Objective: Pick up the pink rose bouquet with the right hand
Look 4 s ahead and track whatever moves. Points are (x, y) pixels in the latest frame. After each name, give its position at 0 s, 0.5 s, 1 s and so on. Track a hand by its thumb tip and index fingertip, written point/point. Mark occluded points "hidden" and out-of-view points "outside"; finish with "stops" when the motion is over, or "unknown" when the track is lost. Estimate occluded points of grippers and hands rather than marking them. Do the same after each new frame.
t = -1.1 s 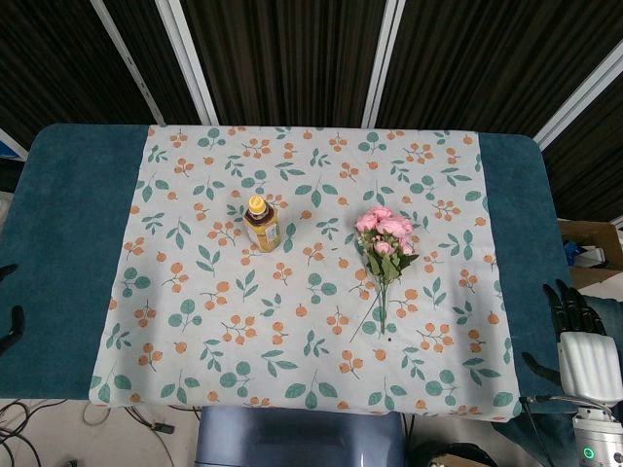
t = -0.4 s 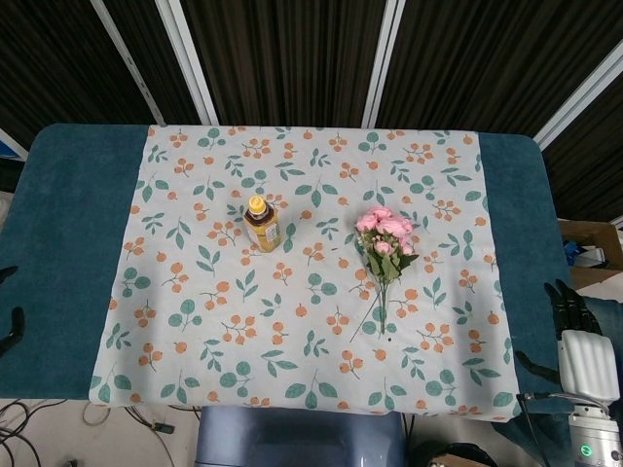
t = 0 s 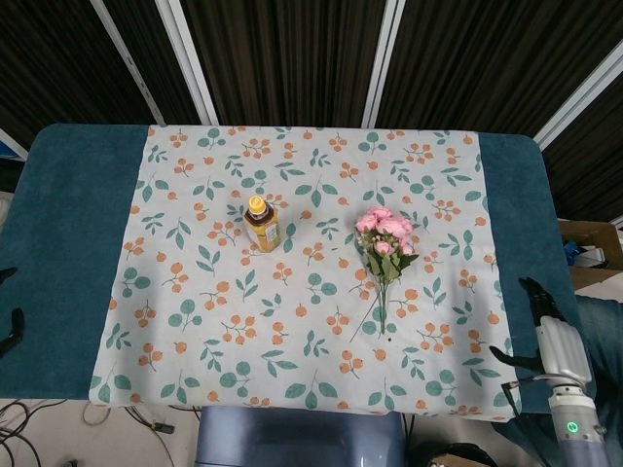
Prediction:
pink rose bouquet: (386, 253) (386, 253) (386, 253) (385, 253) (385, 253) (384, 254) (380, 255) (375, 248) (390, 232)
right robot hand: (491, 347)/(521, 279) (435, 310)/(459, 246) (385, 289)/(409, 230) (376, 277)/(406, 222) (370, 269)/(404, 218) (366, 266)/(402, 219) (366, 263)/(401, 223) (362, 255)/(398, 221) (384, 240)/(418, 206)

